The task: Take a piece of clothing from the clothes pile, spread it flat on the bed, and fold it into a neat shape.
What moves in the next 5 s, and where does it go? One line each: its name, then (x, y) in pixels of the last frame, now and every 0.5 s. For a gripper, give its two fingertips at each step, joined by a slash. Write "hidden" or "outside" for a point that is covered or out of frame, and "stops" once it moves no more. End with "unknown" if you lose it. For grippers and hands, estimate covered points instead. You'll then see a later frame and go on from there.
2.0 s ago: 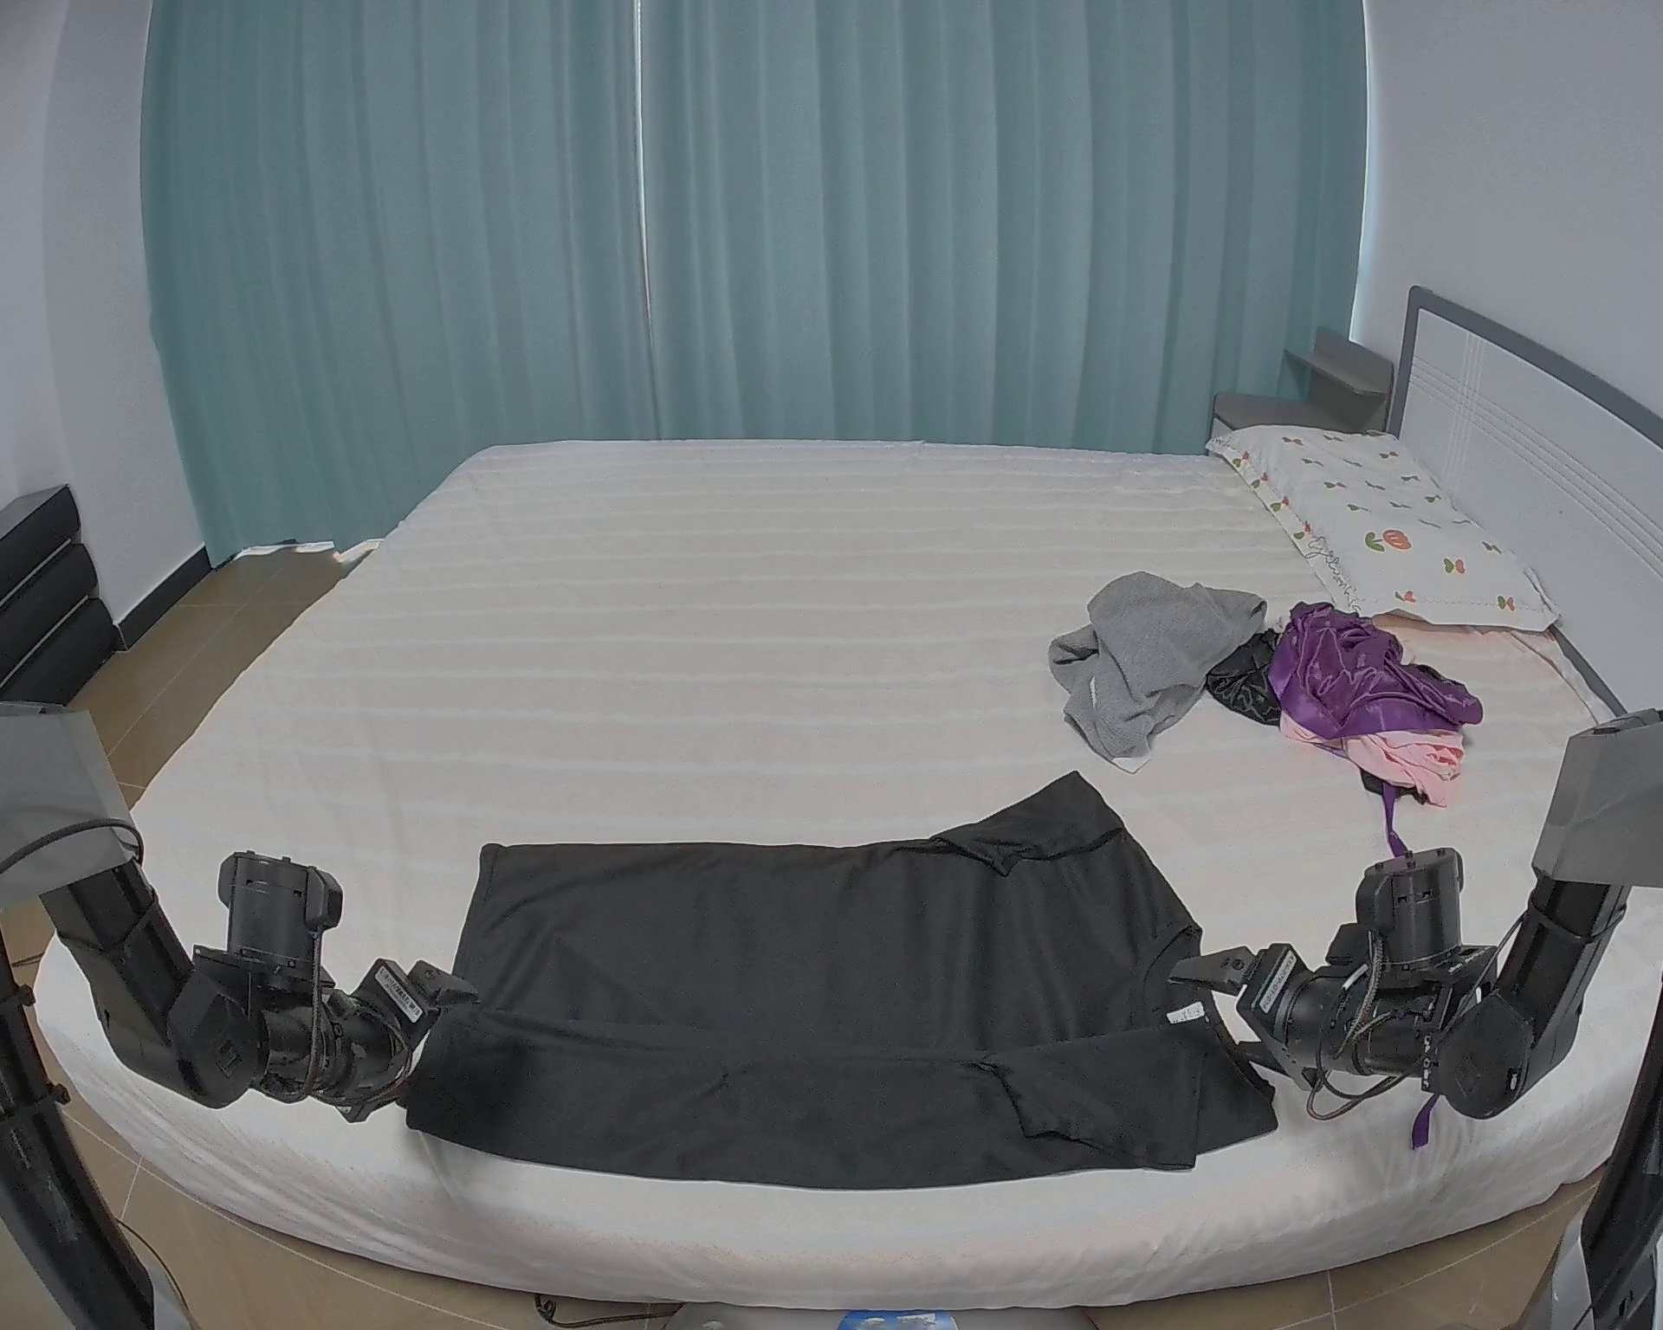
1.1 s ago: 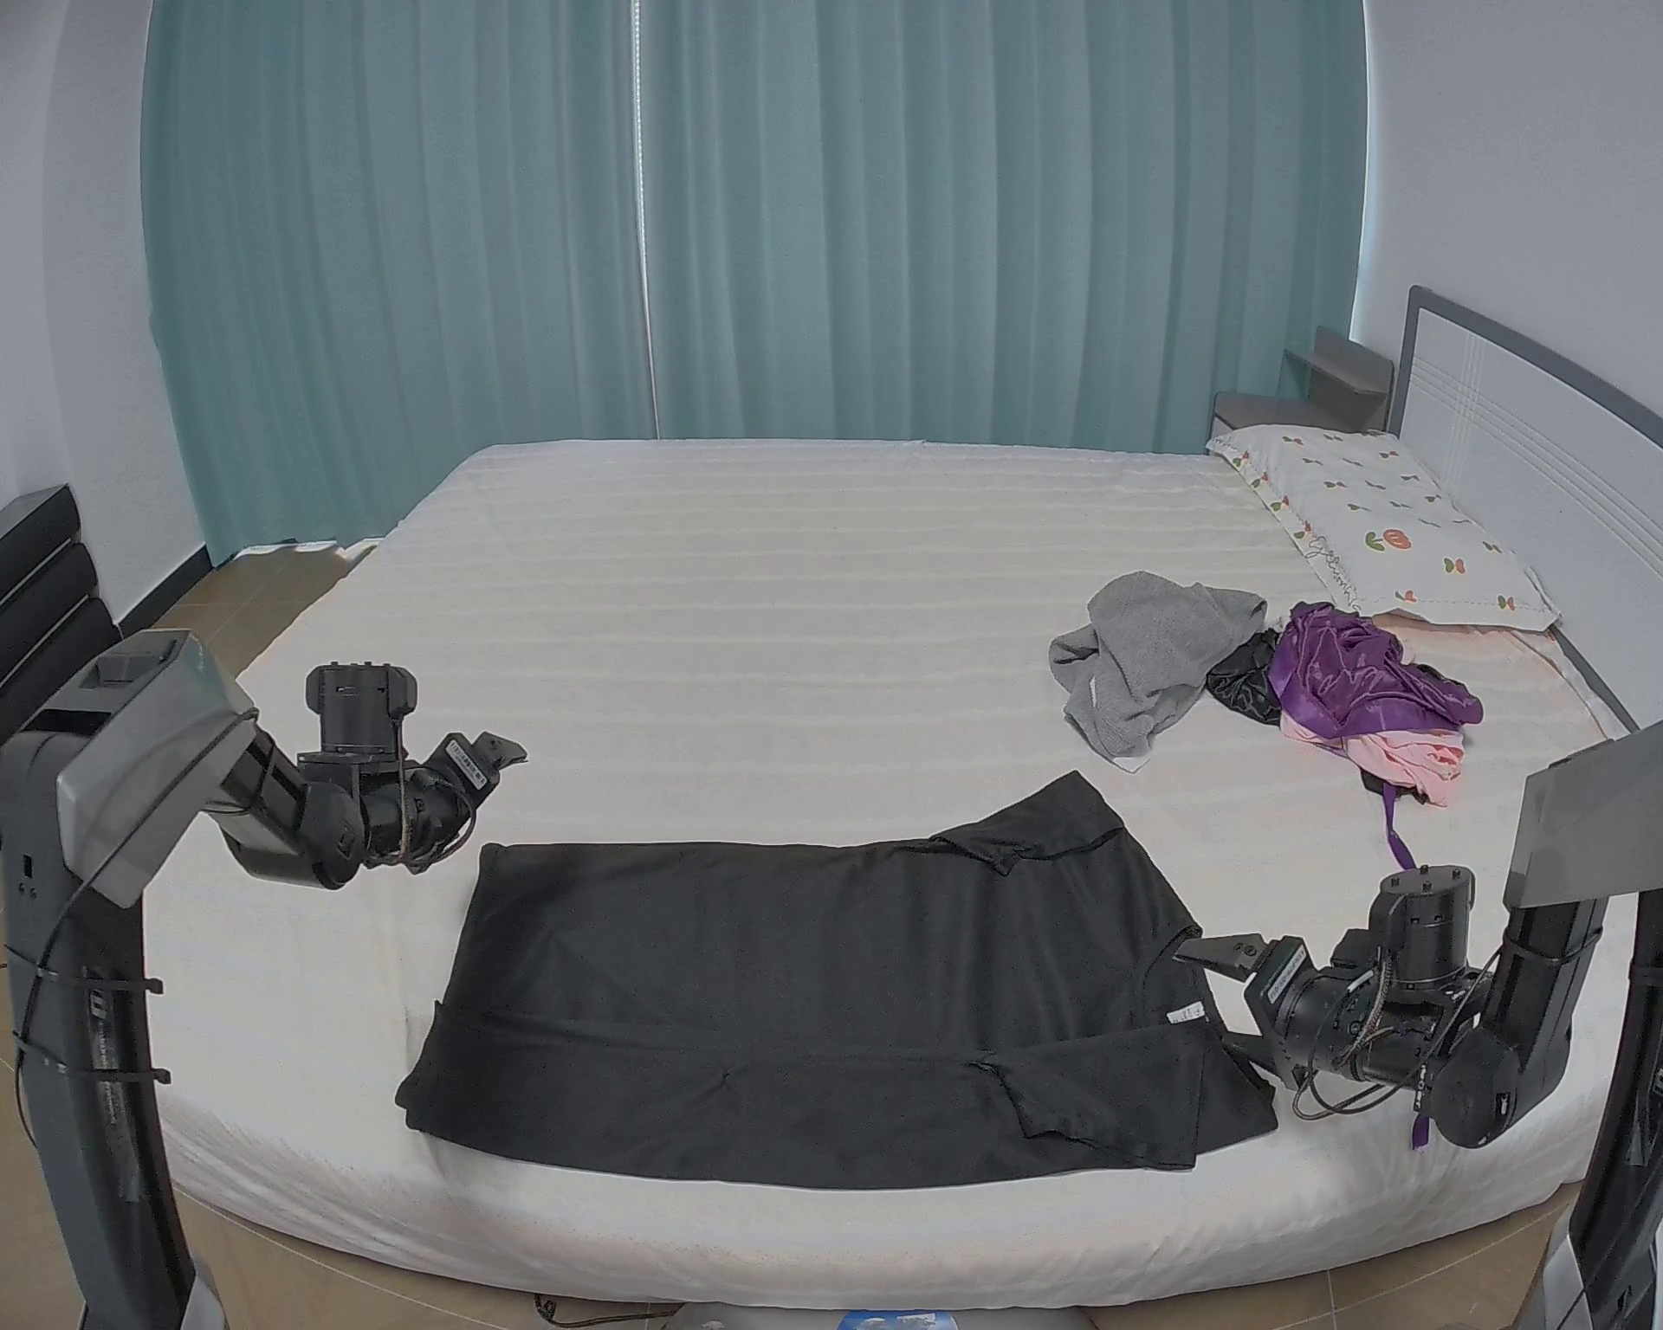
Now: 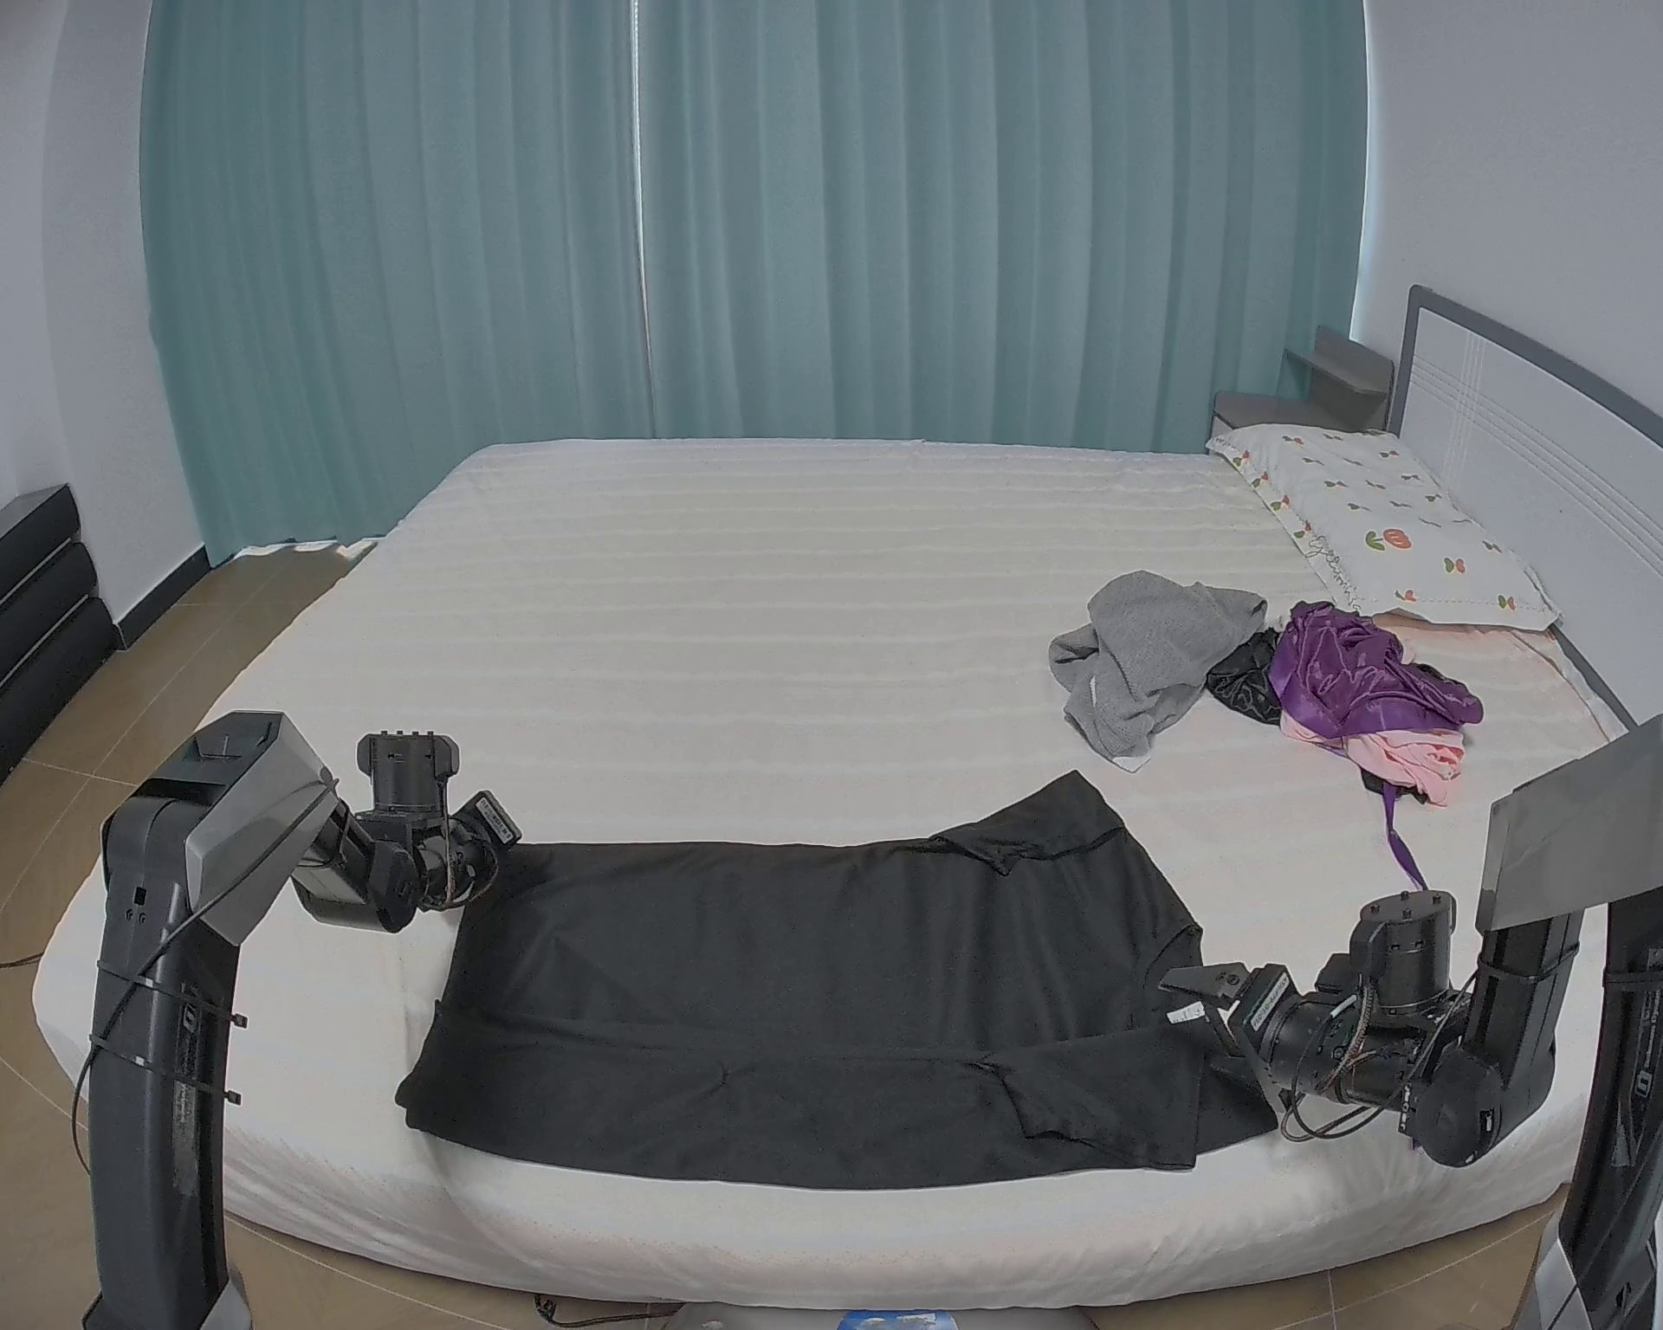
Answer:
robot's left gripper: (492, 842)/(495, 839) (480, 831)/(484, 828) (483, 836)/(486, 833) (484, 845)/(487, 841) (484, 845)/(487, 841) (484, 845)/(487, 841) (484, 846)/(487, 843) (484, 847)/(488, 843) (485, 847)/(489, 843) (483, 840)/(487, 837) (466, 814)/(469, 810)
robot's right gripper: (1169, 983)/(1217, 1061) (1143, 908)/(1208, 971) (1067, 805)/(1142, 864) (993, 804)/(1071, 861) (981, 773)/(1053, 829) (999, 686)/(1075, 720) (1065, 727)/(1137, 766) (1081, 777)/(1151, 814) (1069, 787)/(1127, 815) (1111, 793)/(1116, 795) (1137, 769)/(1141, 771)

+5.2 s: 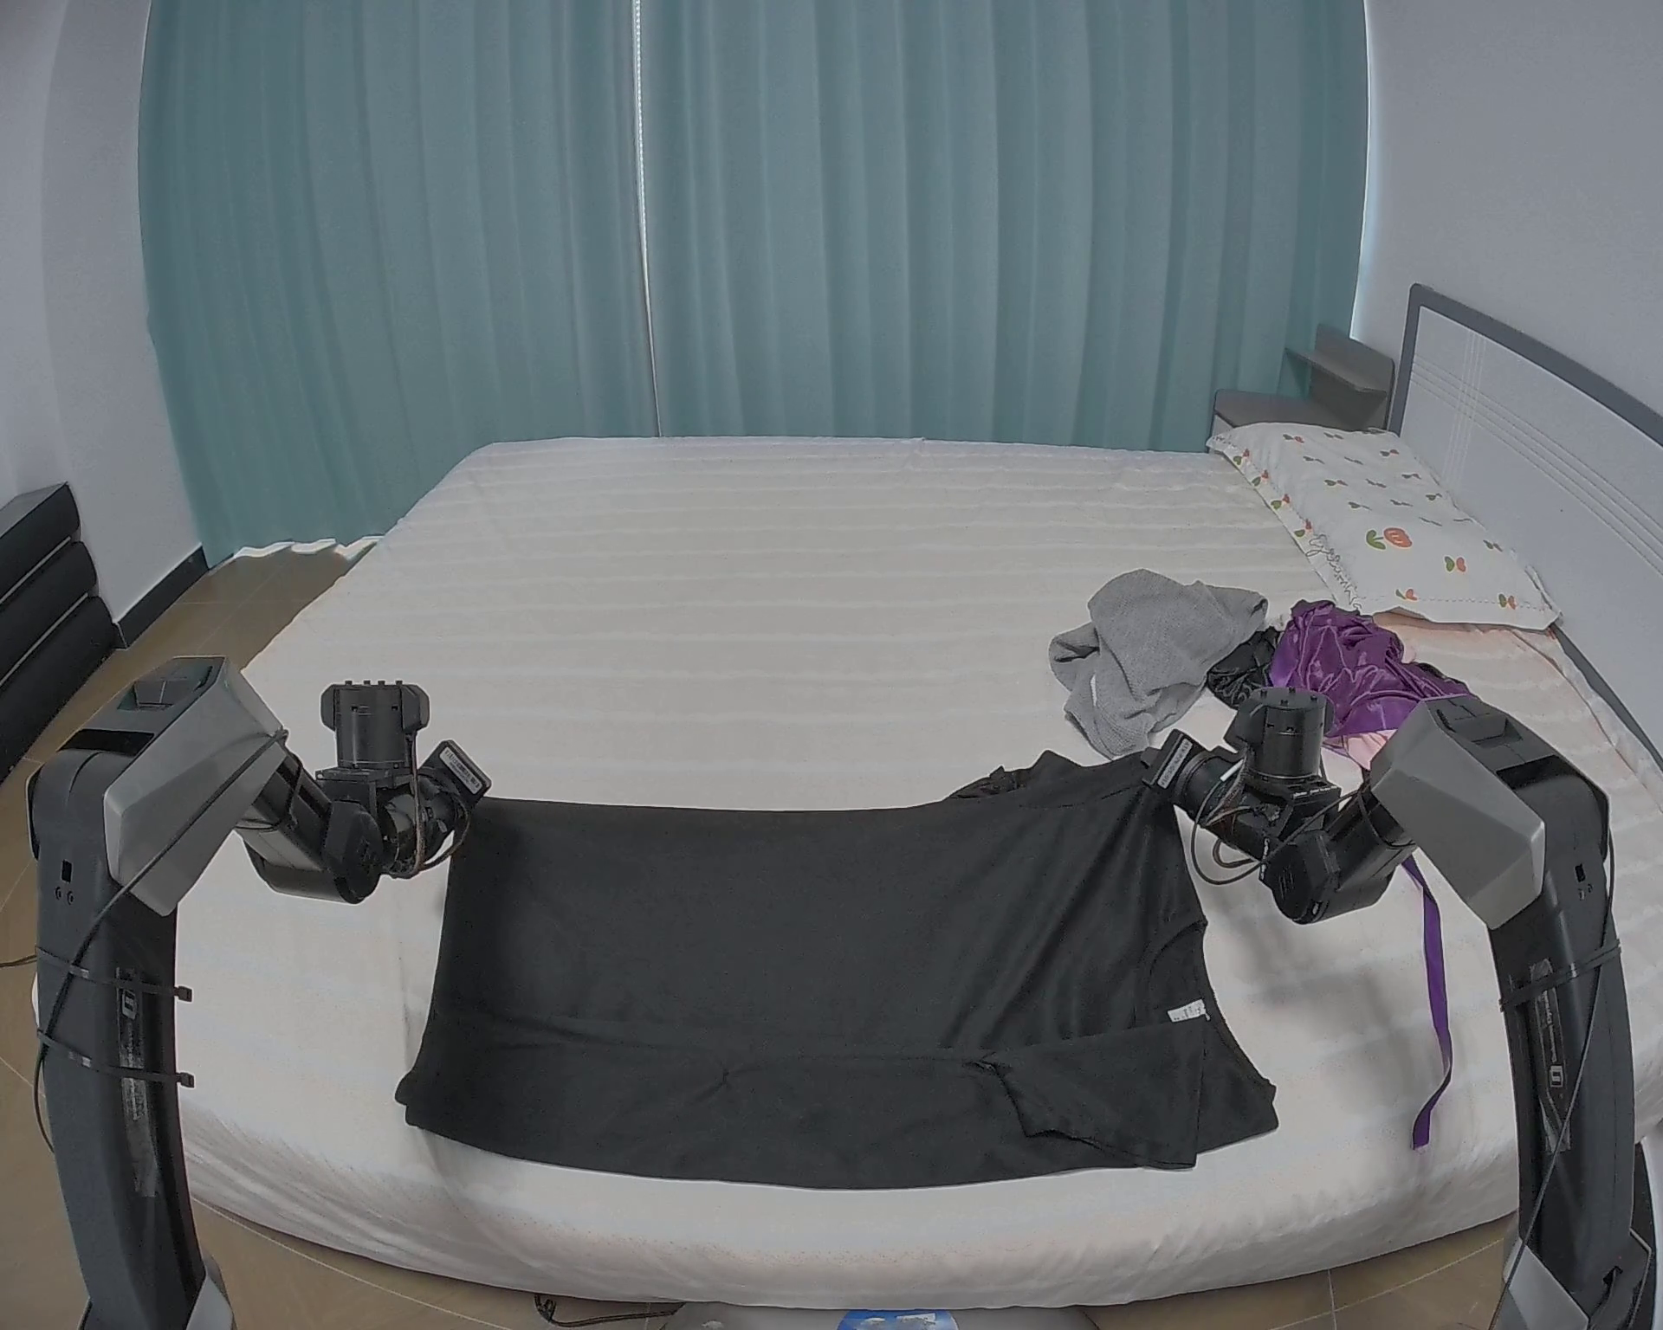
black T-shirt: (831, 982) (829, 979) (829, 981) (829, 999) (830, 1031) (836, 1043) stops
robot's left gripper: (458, 800)/(462, 796) (447, 784)/(451, 780) (443, 787)/(446, 783) (431, 802)/(435, 797) (418, 877)/(422, 873) (425, 964)/(437, 954) (387, 945)/(457, 876) (435, 936)/(515, 889) (473, 936)/(479, 934) (453, 914)/(458, 911) (455, 921)/(461, 917)
robot's right gripper: (1152, 757)/(1156, 760) (1157, 755)/(1161, 758) (1160, 769)/(1164, 772) (1168, 792)/(1172, 795) (1190, 887)/(1194, 890) (1188, 962)/(1194, 965) (1174, 865)/(1233, 914) (1153, 874)/(1209, 935) (1145, 876)/(1201, 936) (1129, 882)/(1193, 937) (1144, 888)/(1201, 934)

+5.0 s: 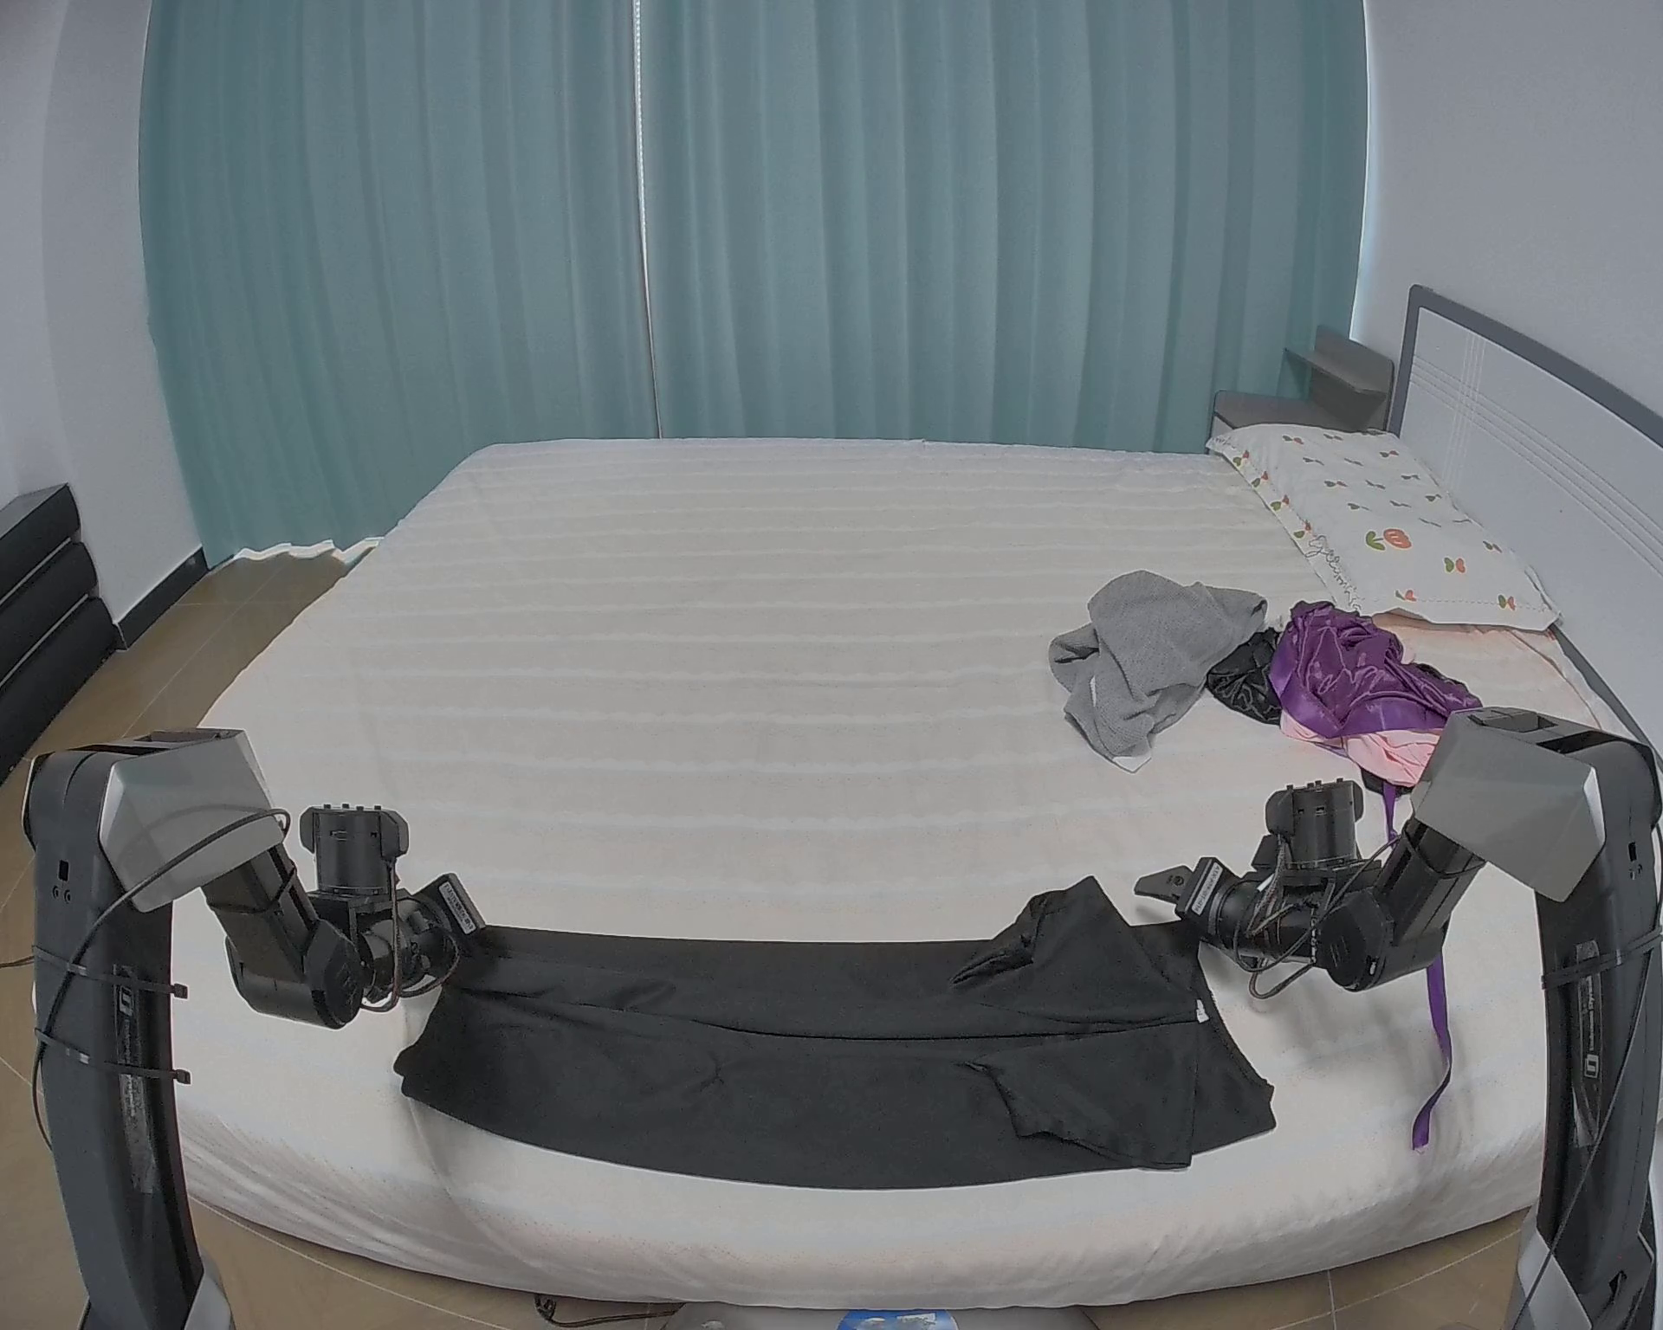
robot's left gripper: (455, 921)/(461, 917) (456, 920)/(461, 917) (428, 941)/(493, 895) (411, 923)/(464, 846) (394, 903)/(439, 820) stops
robot's right gripper: (1144, 888)/(1201, 934) (1193, 874)/(1197, 878) (1170, 837)/(1221, 891) (1077, 844)/(1151, 904) (954, 904)/(1045, 953) (929, 886)/(1018, 938) (914, 830)/(993, 895) (1031, 847)/(1114, 887) (1100, 890)/(1178, 918) (1114, 935)/(1163, 948) (1160, 955)/(1164, 956)

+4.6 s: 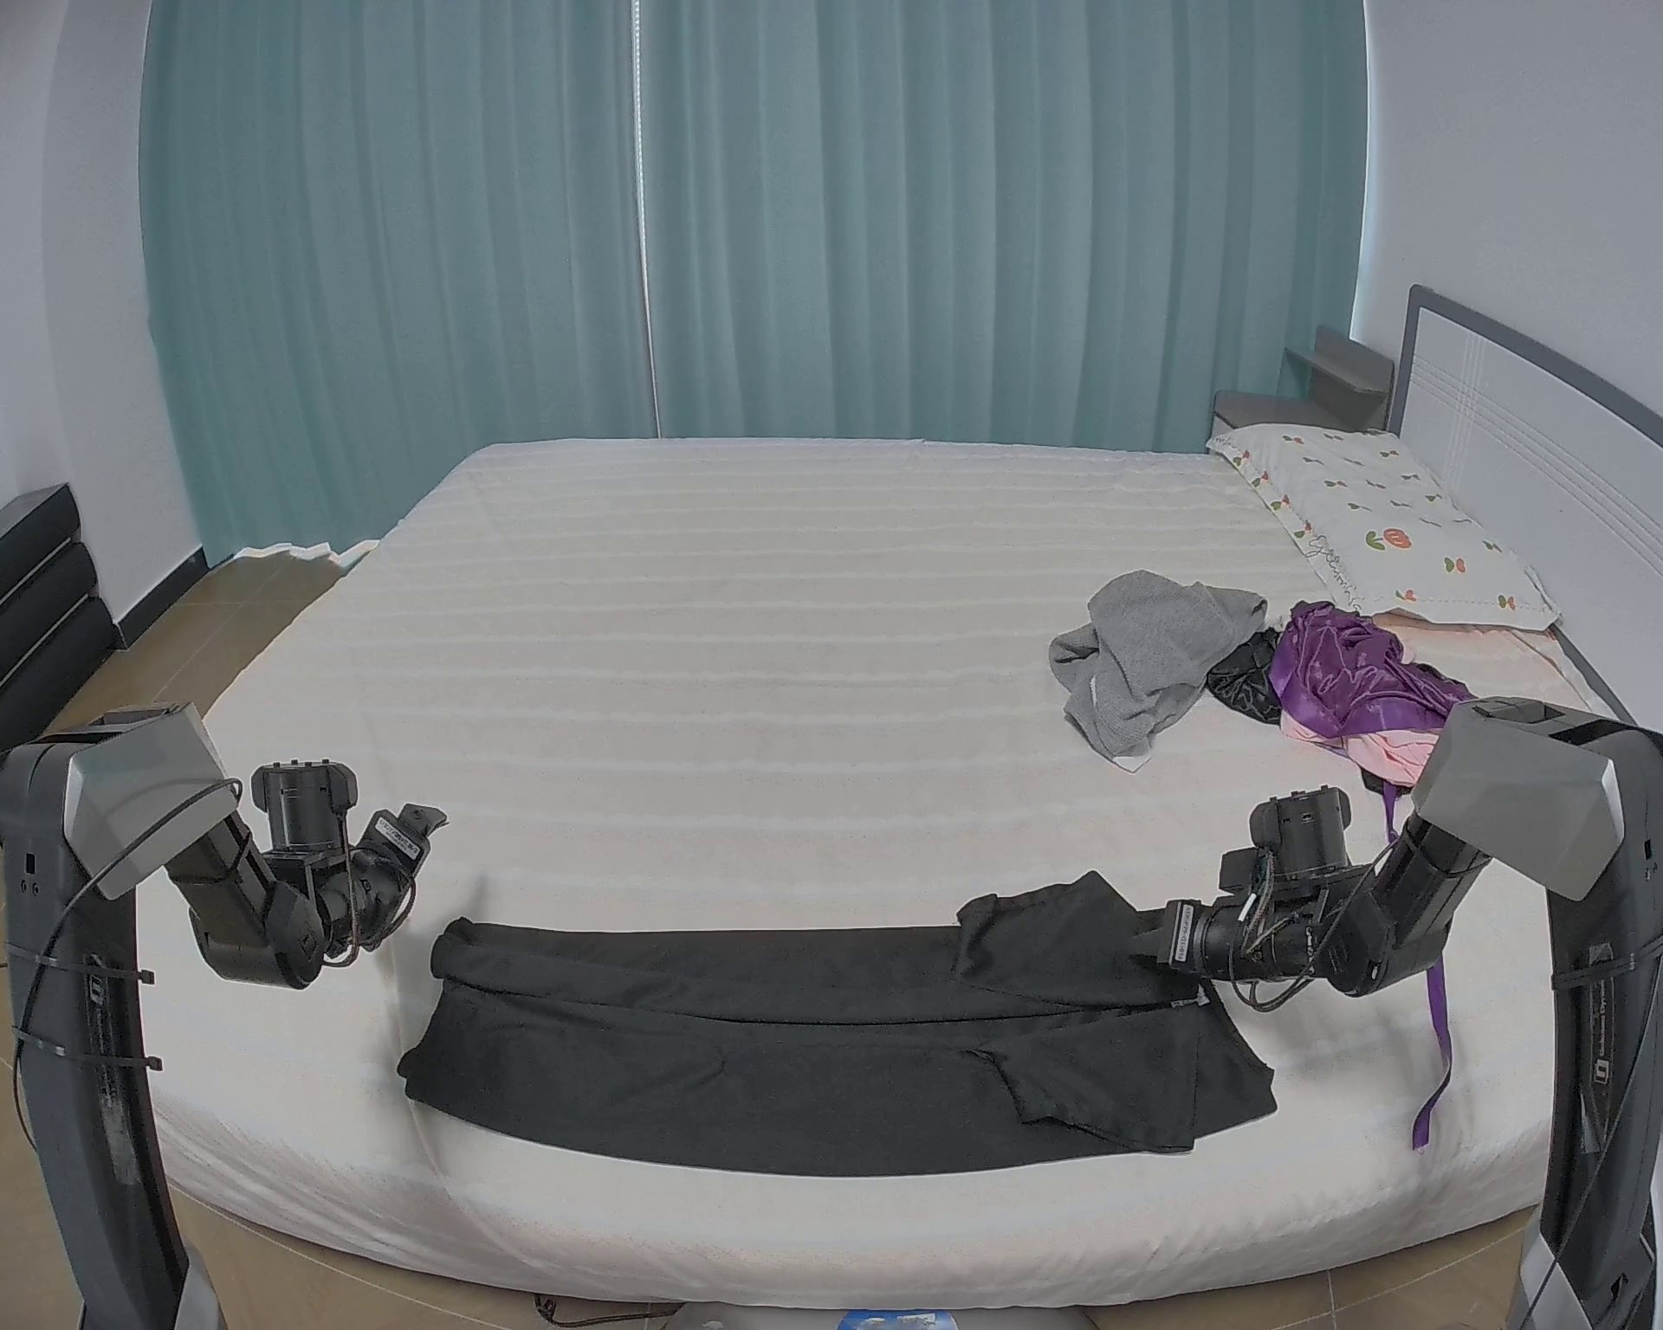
black T-shirt: (839, 1036) (839, 1039) (837, 1039) (837, 1039) (837, 1039) (837, 1039) (837, 1039) (837, 1039) (834, 995) (835, 1015) (837, 1036)
robot's left gripper: (395, 904)/(440, 822) (395, 906)/(441, 824) (390, 918)/(440, 835) (411, 981)/(476, 901) (424, 982)/(483, 923) (445, 948)/(450, 944) (449, 942)/(453, 938) (447, 940)/(451, 936) (439, 839)/(443, 835) (431, 882)/(435, 878) (434, 979)/(439, 976)
robot's right gripper: (1137, 945)/(1153, 949) (1164, 960)/(1168, 961) (1177, 983)/(1181, 984) (1138, 977)/(1212, 1011) (1135, 954)/(1211, 1019) (1122, 955)/(1200, 1029) (1132, 974)/(1187, 1024) (1168, 989)/(1172, 993) (1179, 811)/(1183, 816) (1190, 901)/(1194, 905) (1181, 973)/(1185, 976)

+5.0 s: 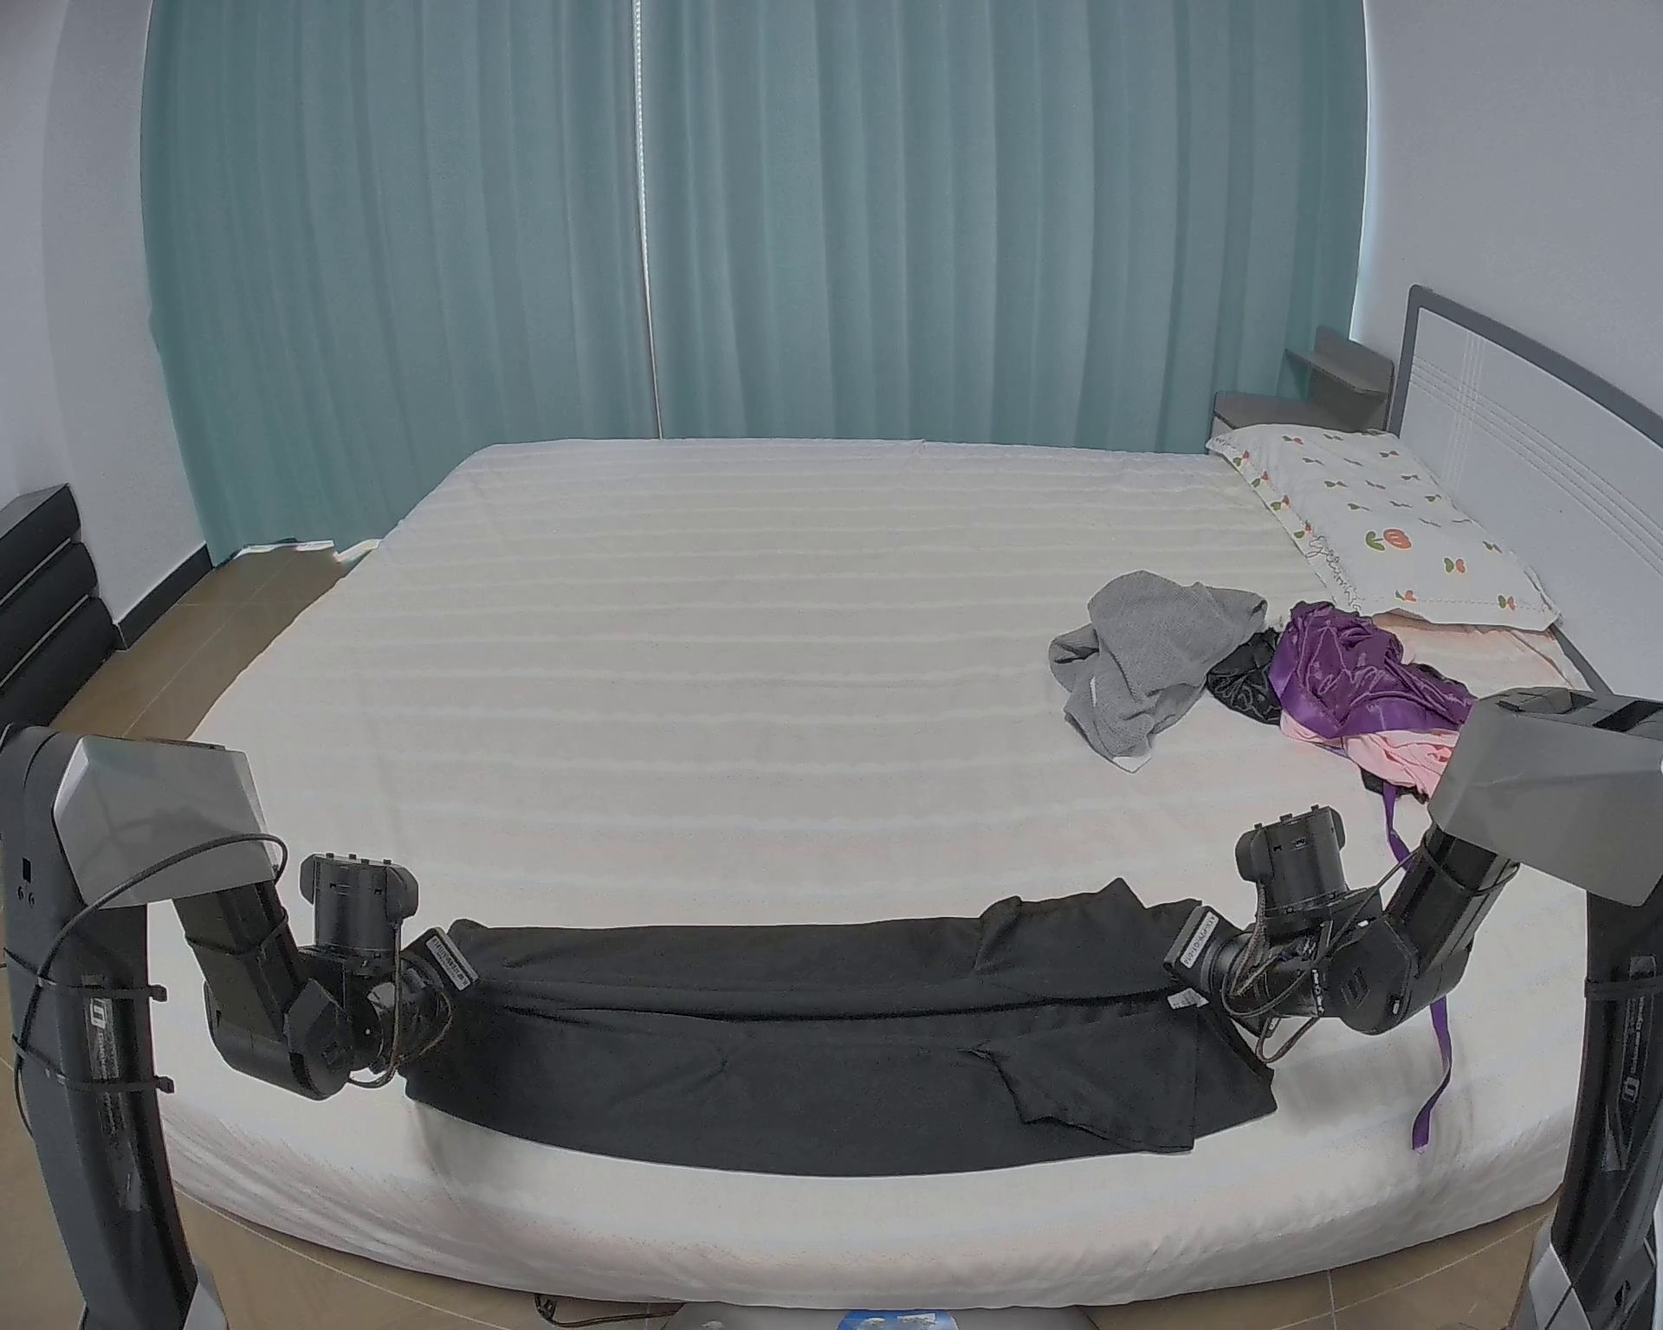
robot's left gripper: (434, 979)/(439, 976) (427, 1003)/(442, 992) (404, 951)/(478, 884) (438, 929)/(517, 877) (457, 907)/(461, 904) (440, 902)/(444, 899) (417, 921)/(460, 880) (416, 933)/(482, 868) (443, 963)/(527, 930) (435, 983)/(524, 959) (433, 987)/(522, 963)
robot's right gripper: (1181, 973)/(1185, 976) (1175, 976)/(1183, 982) (1161, 874)/(1228, 946) (1167, 871)/(1225, 948) (1165, 885)/(1223, 960) stops

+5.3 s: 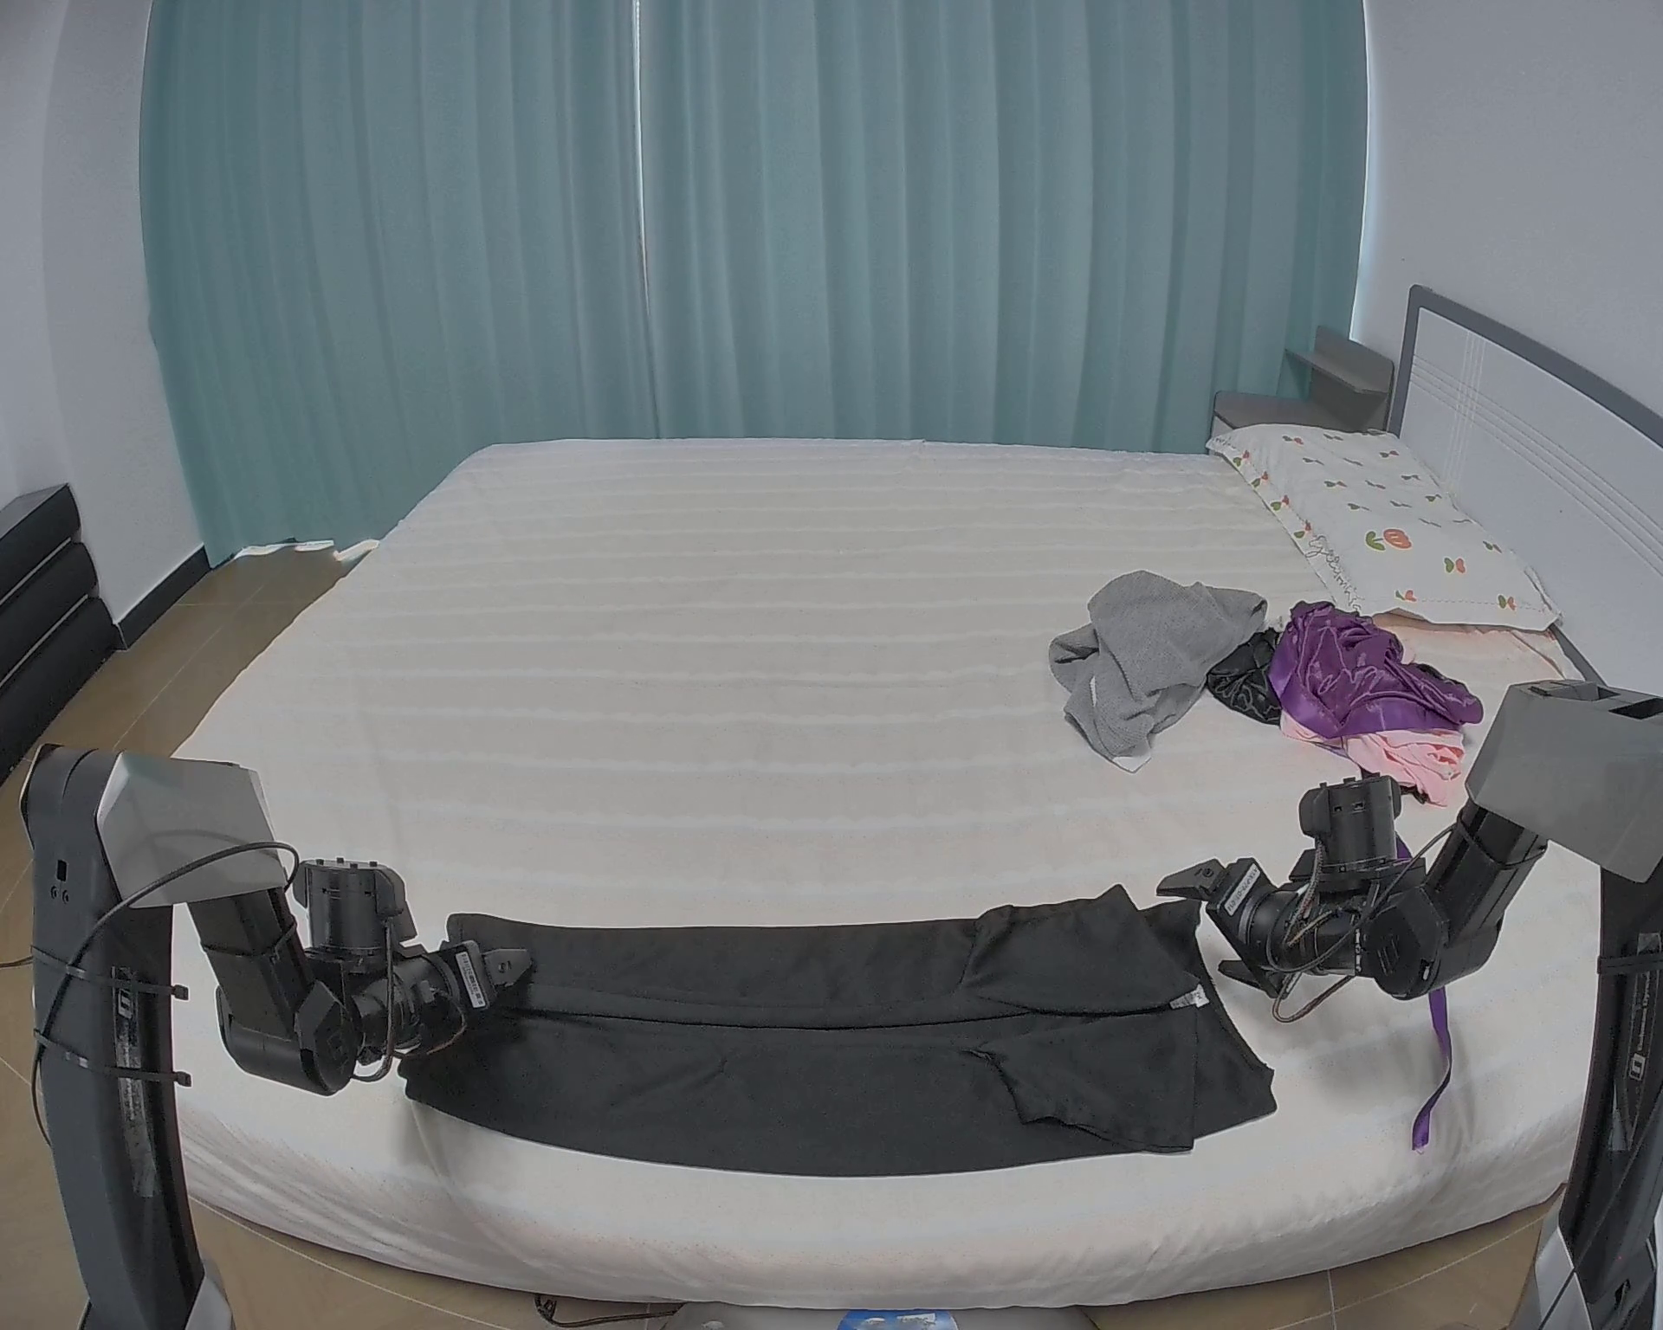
black T-shirt: (837, 1036) (837, 1036) (839, 1036) (837, 1016) (837, 1005) (803, 1004) (761, 1006) (715, 1010) (654, 1020) (607, 1029) (608, 1029)
robot's left gripper: (437, 984)/(525, 960) (474, 987)/(498, 981) (481, 981)/(488, 979) (481, 974)/(488, 971) (487, 945)/(493, 942) (490, 925)/(497, 921) (539, 899)/(547, 896) (620, 902)/(629, 900) (694, 901)/(704, 900) (672, 938)/(791, 910) (582, 946)/(681, 879)

